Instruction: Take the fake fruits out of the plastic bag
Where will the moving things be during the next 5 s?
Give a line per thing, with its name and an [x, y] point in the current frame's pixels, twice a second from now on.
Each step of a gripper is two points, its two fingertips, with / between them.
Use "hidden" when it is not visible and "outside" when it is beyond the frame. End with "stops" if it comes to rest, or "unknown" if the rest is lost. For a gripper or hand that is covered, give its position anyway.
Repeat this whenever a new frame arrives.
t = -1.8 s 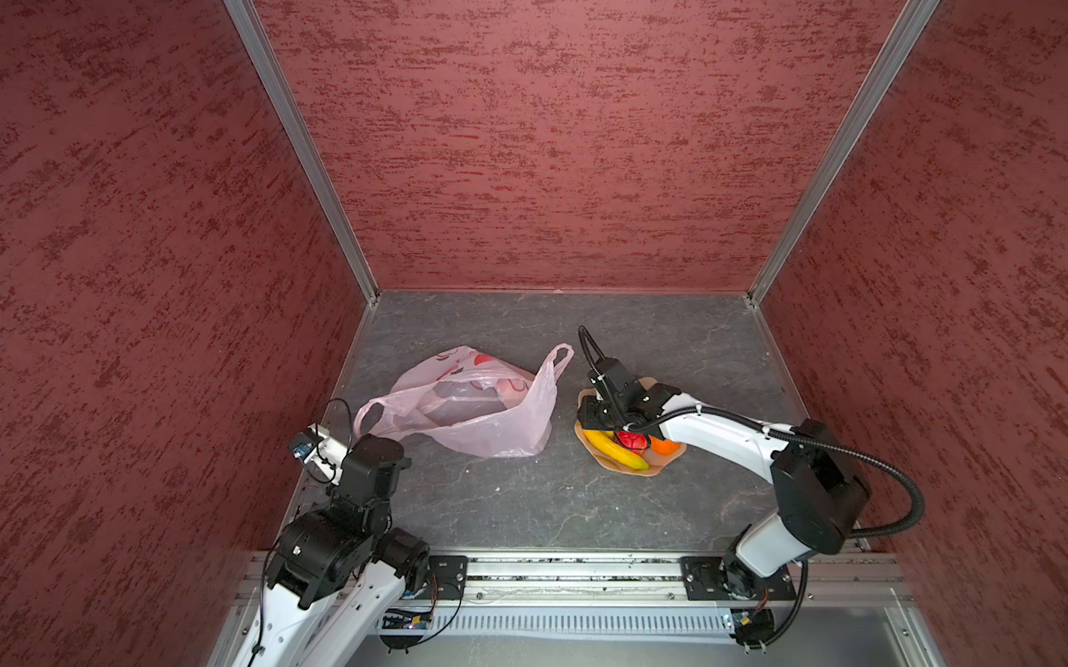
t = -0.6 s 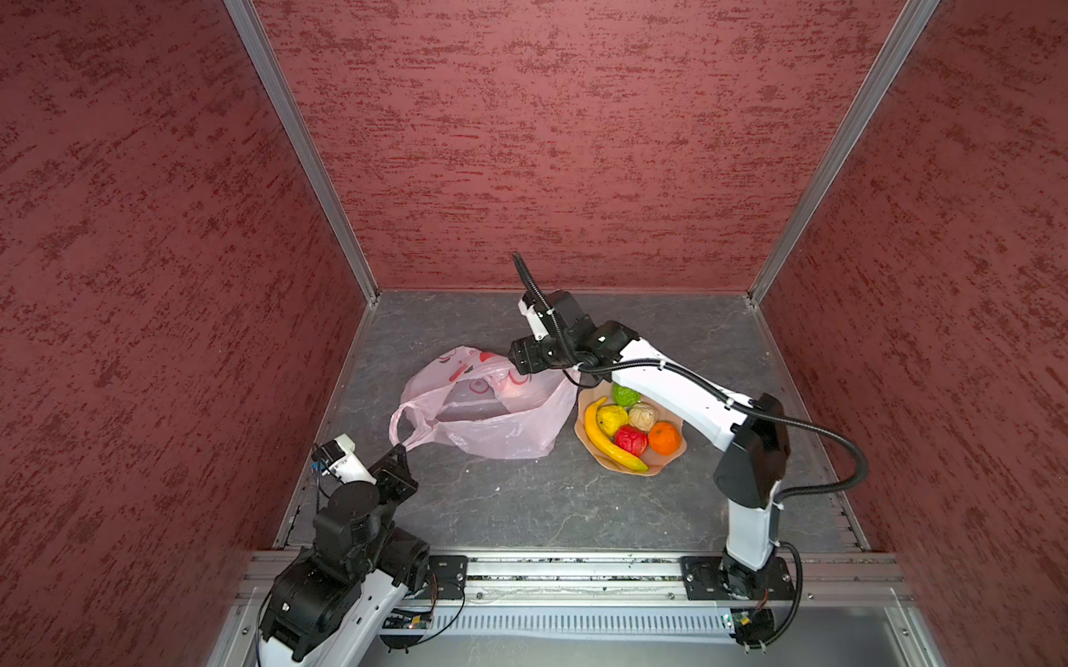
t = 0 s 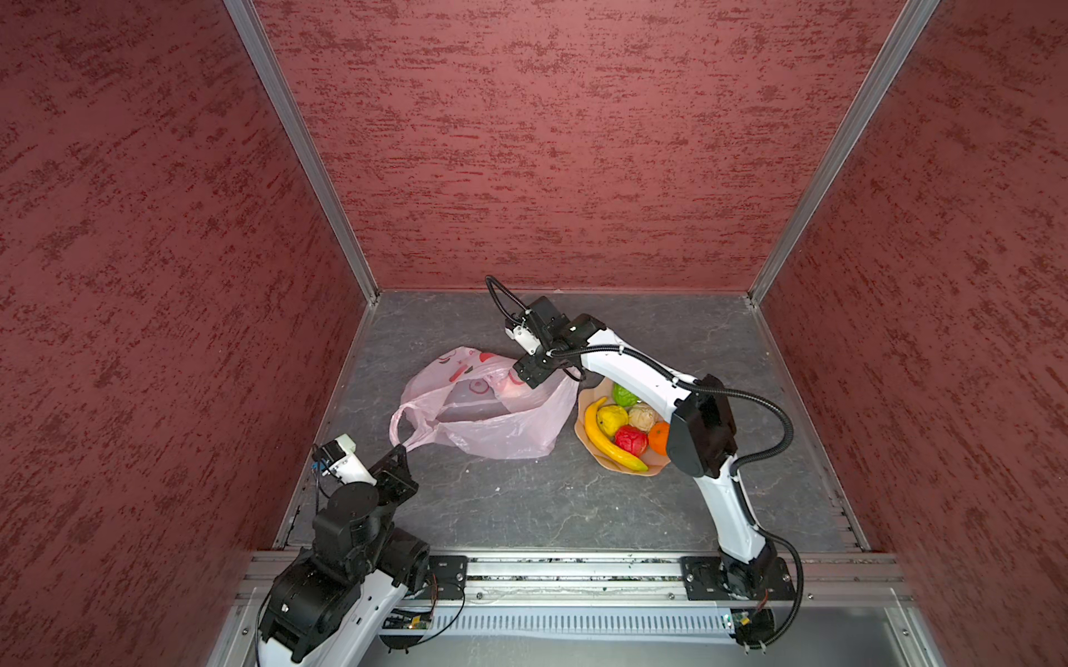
robot's left gripper: [402, 447]/[403, 447] [403, 447]/[403, 447] [405, 447]/[405, 446] [411, 450]/[411, 450] [410, 465]/[410, 465] [411, 468]/[412, 467] [425, 472]/[425, 472] [435, 486]/[436, 485] [438, 485]/[438, 485] [431, 479]/[432, 479] [431, 475]/[431, 474]
robot's right gripper: [523, 375]/[543, 354] [525, 368]/[529, 364] [518, 339]/[518, 339] [496, 349]/[496, 349] [494, 418]/[494, 418] [505, 413]/[505, 413] [535, 427]/[536, 426] [538, 425]/[559, 404] [499, 441]/[505, 434] [522, 456]/[523, 455] [524, 459]/[524, 459]

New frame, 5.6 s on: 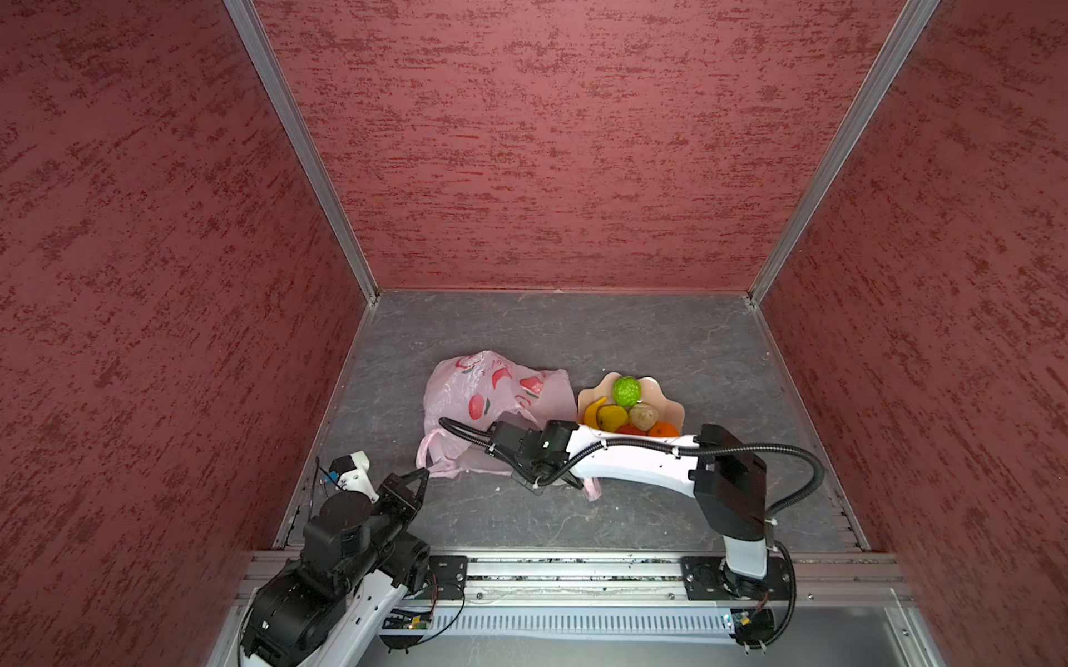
pink plastic bag: [496, 415] [496, 412] [496, 410] [496, 410] [497, 410] [496, 407] [496, 406] [496, 405] [496, 405] [497, 402] [504, 395]
robot's left gripper: [427, 471]/[427, 471] [426, 473]/[427, 473] [426, 479]/[426, 479] [429, 487]/[429, 487] [431, 493]/[431, 493] [435, 494]/[435, 494] [440, 495]/[440, 495] [443, 498]/[443, 498] [444, 498]/[444, 497] [444, 492]/[445, 491] [438, 467]/[438, 467]
robot's right gripper: [535, 462]/[535, 462] [537, 444]/[537, 444] [538, 429]/[539, 428] [534, 416]/[537, 413] [527, 403]/[538, 397] [518, 398]/[542, 388] [515, 396]/[541, 387] [516, 400]/[542, 393] stops

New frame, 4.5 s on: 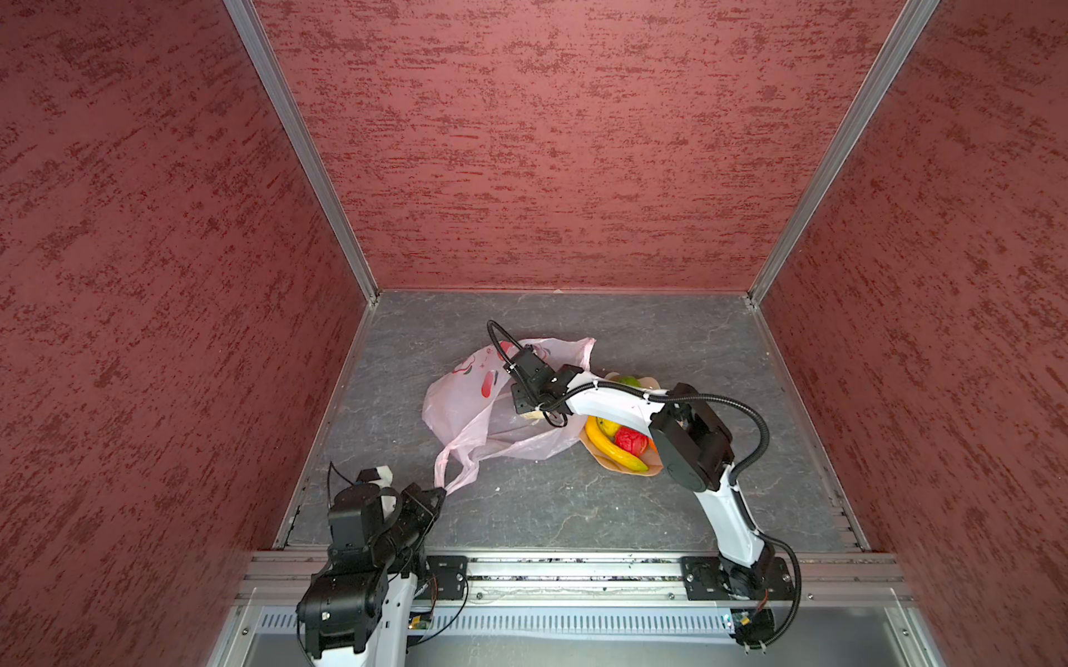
pink plastic bag: [497, 402] [505, 395] [509, 389] [504, 390] [492, 394] [478, 392] [471, 389] [471, 387] [479, 385] [493, 373] [503, 361]
cream-colored fake fruit: [532, 412] [531, 413] [525, 411] [503, 388] [478, 353] [504, 338] [537, 332] hidden hidden [624, 422] [628, 422]
robot's left gripper: [444, 491]/[445, 491] [438, 465]/[438, 464] [424, 432]/[424, 431] [415, 418]/[416, 418] [400, 407]/[400, 406] [378, 394]/[378, 394] [375, 397]/[375, 397] [382, 397]/[382, 397] [396, 396]/[396, 395] [412, 364]/[412, 363] [433, 326]/[434, 325]
robot's right gripper: [518, 396]/[536, 391] [517, 404]/[534, 397] [507, 406]/[523, 397] [487, 383]/[504, 373] [457, 334]/[476, 323] [479, 330]/[498, 318] [569, 316]/[589, 308] [606, 362]/[625, 357] [604, 391]/[623, 387] [605, 402]/[623, 399] [612, 408]/[630, 406]

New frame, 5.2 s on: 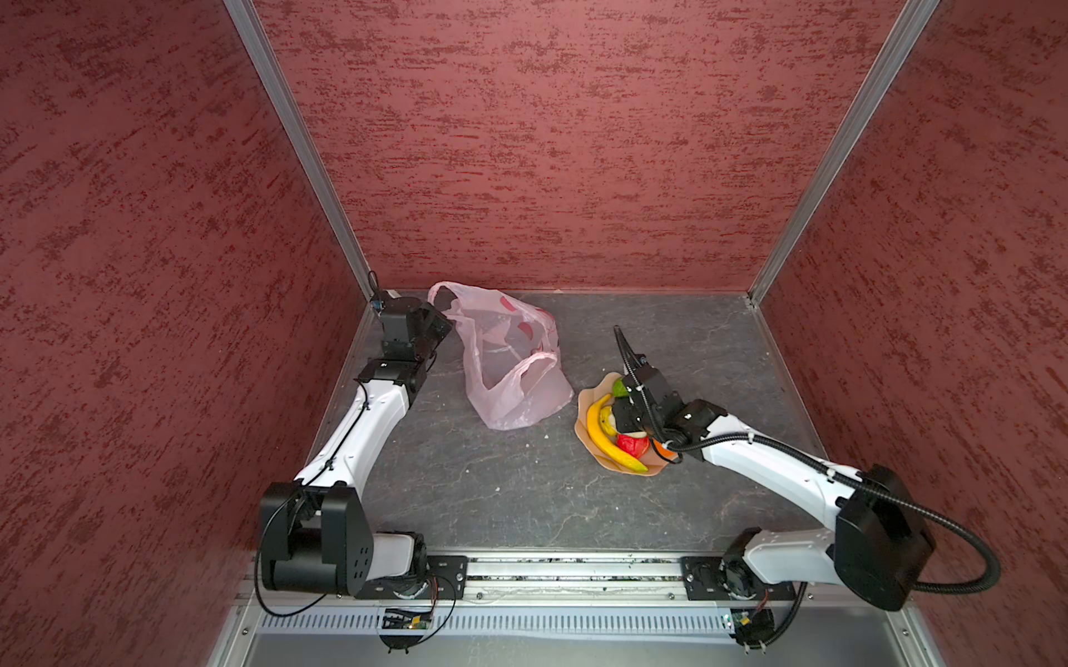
pink plastic bag: [506, 355] [506, 340] [504, 335] [504, 333] [503, 334] stops
robot's left gripper: [437, 313]/[437, 313] [446, 283]/[446, 283] [444, 276]/[444, 276] [441, 283]/[442, 283] [433, 285]/[433, 284] [420, 303]/[423, 299] [400, 316]/[419, 292] [390, 340]/[413, 313] [377, 372]/[406, 346] [372, 405]/[403, 375] [394, 391]/[434, 376]
robot's right gripper: [613, 407]/[631, 405] [614, 406]/[635, 403] [617, 408]/[637, 406] [615, 407]/[639, 405] [612, 408]/[645, 404] [614, 395]/[652, 392] [627, 380]/[668, 379] [636, 374]/[678, 375] [659, 366]/[703, 370] [700, 368]/[744, 382] [728, 375]/[771, 394]

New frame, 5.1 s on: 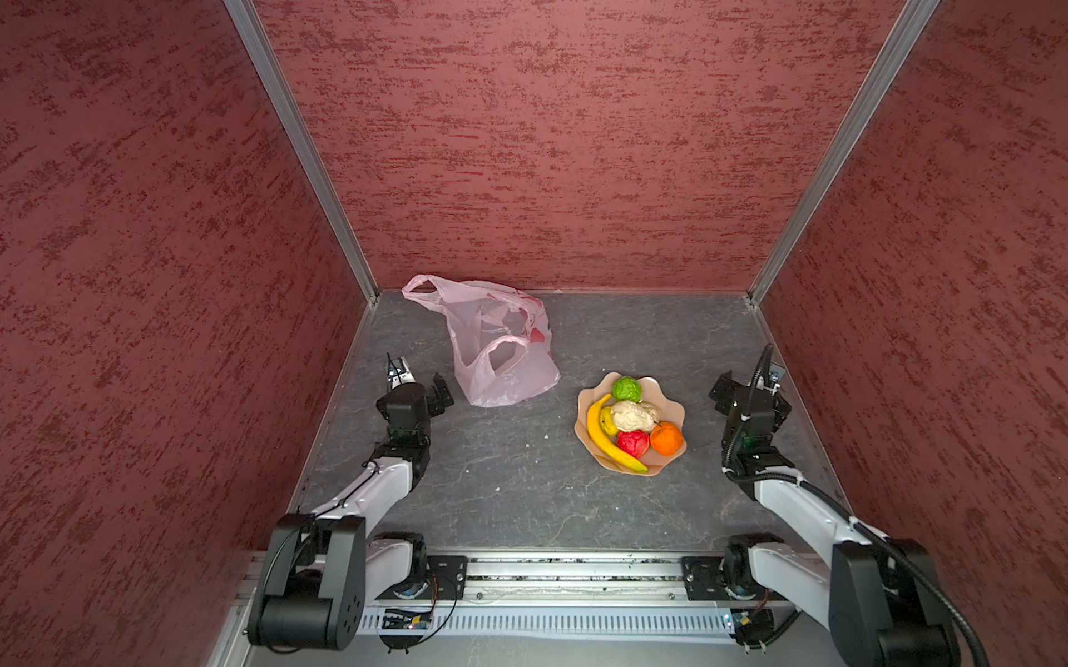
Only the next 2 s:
robot's right gripper: [729, 373]/[772, 392] [717, 370]/[759, 387] [708, 368]/[749, 380] stops

